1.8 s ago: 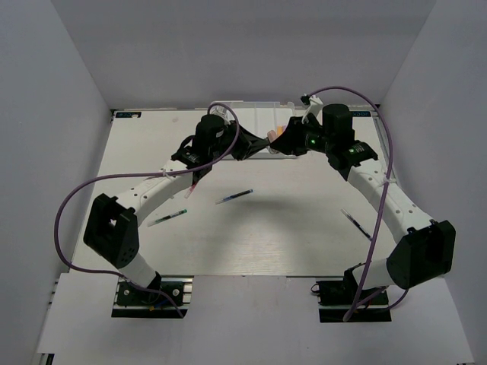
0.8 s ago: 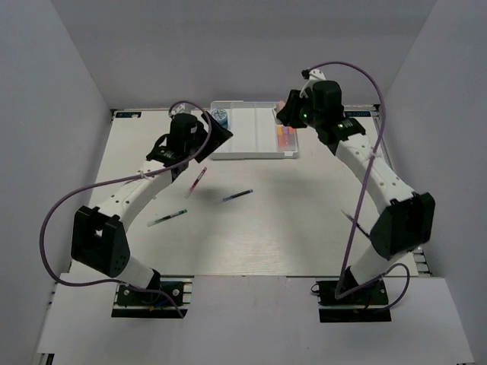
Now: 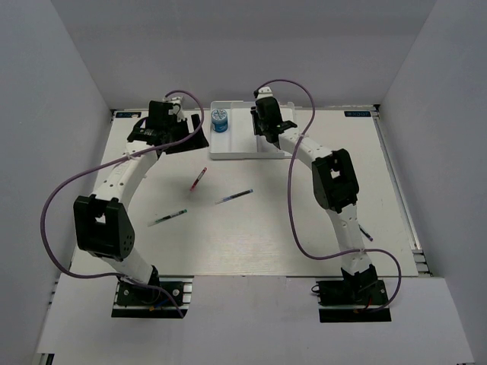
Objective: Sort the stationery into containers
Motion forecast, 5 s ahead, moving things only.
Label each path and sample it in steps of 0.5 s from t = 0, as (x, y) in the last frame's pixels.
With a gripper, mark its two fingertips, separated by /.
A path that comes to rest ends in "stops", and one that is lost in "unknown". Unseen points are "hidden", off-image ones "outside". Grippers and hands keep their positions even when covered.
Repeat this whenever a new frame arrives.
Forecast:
purple pen: (357, 225) (357, 225) (357, 225) (357, 225) (357, 225) (357, 225) (357, 225) (357, 225) (357, 226) (356, 225) (336, 204)
robot's left gripper: (185, 148)/(207, 144) (189, 154)/(209, 149) (191, 157)/(210, 151) (192, 159)/(211, 153) (192, 161)/(210, 155) (192, 160)/(209, 161) (197, 165)/(212, 169) (198, 165)/(213, 169) stops
robot's right gripper: (258, 126)/(264, 125) (259, 128)/(265, 127) (265, 130)/(271, 129) (260, 134)/(273, 133) (266, 112)/(271, 112) (349, 171)/(354, 169) (361, 221)/(368, 216) (354, 232)/(361, 227) (355, 227)/(360, 223) (356, 224)/(358, 222) (335, 205)/(336, 204)

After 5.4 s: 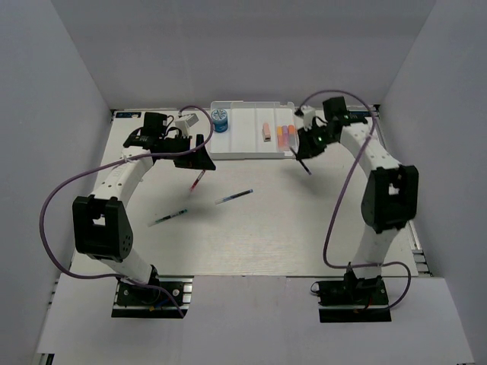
purple pen: (299, 160) (267, 138) (244, 129) (245, 131) (250, 134) stops
blue pen: (234, 196) (234, 196) (234, 196) (234, 196) (234, 196) (234, 196) (234, 196) (234, 197) (234, 198) (234, 168) (241, 128)
robot's left gripper: (201, 166)/(215, 167) (201, 169)/(215, 170) (199, 175)/(213, 175) (195, 174)/(211, 174) (195, 174)/(211, 174) (178, 169)/(188, 162) (173, 173)/(181, 165) stops
robot's right gripper: (298, 159)/(298, 158) (263, 116)/(263, 116) (244, 129)/(245, 129) (244, 129)/(246, 130) (238, 131)/(246, 130) (249, 163)/(250, 156) (238, 204)/(235, 198) (234, 201)/(231, 197) (233, 199)/(233, 199) (221, 162)/(221, 162) (248, 123)/(248, 123)

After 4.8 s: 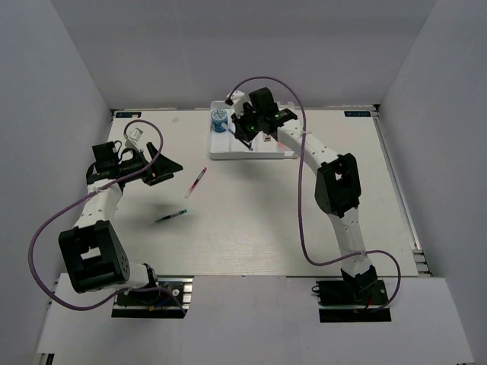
blue pen: (237, 136) (246, 118) (244, 134) stops
red pen: (196, 182) (196, 182) (196, 182) (196, 182) (196, 182) (197, 183) (210, 186) (229, 196) (241, 211) (243, 218) (242, 221)
robot's left gripper: (173, 174)/(182, 167) (173, 175)/(182, 167) (174, 179)/(182, 170) (166, 180)/(178, 179) (188, 178)/(198, 180) (198, 174)/(203, 176) (215, 186)/(216, 187) (241, 185)/(242, 185) (252, 205)/(253, 204) (257, 210)/(257, 210) (257, 213)/(260, 207)
robot's right gripper: (236, 136)/(236, 136) (247, 116)/(247, 116) (245, 132)/(245, 132) (239, 125)/(254, 126) (255, 117)/(269, 107) (273, 144)/(285, 134) (293, 165)/(305, 156) (289, 202)/(289, 189) (253, 217)/(250, 210) (244, 221)/(241, 216) (241, 219)/(240, 218)

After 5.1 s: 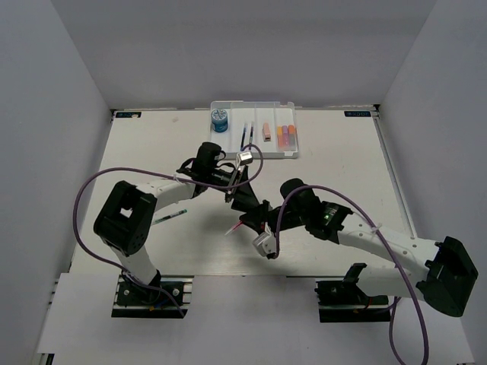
red pen: (242, 221) (243, 221) (233, 121) (245, 121) (239, 133) (233, 136) stops
green pen: (167, 217) (167, 217) (167, 217) (167, 217) (167, 217) (167, 217) (167, 217) (167, 217) (170, 214) (181, 199) (199, 190)
robot's left gripper: (257, 213)/(260, 206) (231, 171)/(240, 164) (181, 157)/(197, 152) (177, 172)/(195, 169) (177, 176)/(195, 173) (175, 180)/(193, 183) (156, 214)/(168, 229) (148, 219)/(156, 229) (152, 218)/(154, 220) (165, 215)/(166, 216) (191, 203)/(191, 204)
robot's right gripper: (240, 220)/(240, 219) (242, 219)/(242, 218) (232, 121)/(233, 120) (241, 122)/(242, 123) (240, 131)/(241, 131) (235, 128)/(242, 131) (249, 109)/(257, 108) (261, 144)/(266, 140) (260, 155)/(263, 151) (261, 176)/(262, 171) (232, 196)/(231, 192)

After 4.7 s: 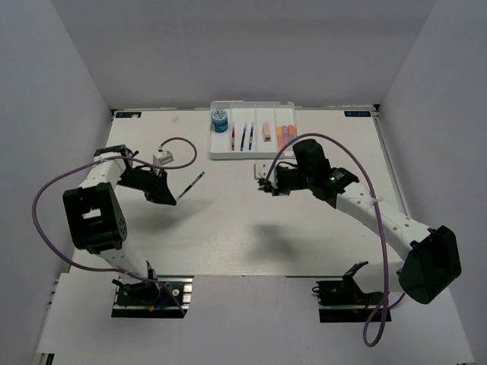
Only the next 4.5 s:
green pen: (189, 186) (208, 193) (220, 198) (225, 196) (232, 176) (245, 146) (244, 124) (241, 129) (238, 134) (237, 136)
robot's left gripper: (176, 202)/(176, 203) (199, 207)/(200, 208) (205, 211)/(206, 212) (206, 213)/(206, 214) (200, 178)/(210, 193) (177, 151)/(198, 154) (181, 155)/(201, 156) (182, 160)/(202, 161) (182, 164)/(202, 165) (178, 168)/(198, 170)
robot's right gripper: (257, 188)/(257, 183) (218, 204)/(215, 199) (217, 205)/(213, 199) (219, 202)/(218, 201) (227, 208)/(226, 206) (244, 147)/(245, 146) (243, 121)/(245, 121) (242, 127)/(243, 127) (238, 127)/(243, 128) (253, 101)/(265, 101)

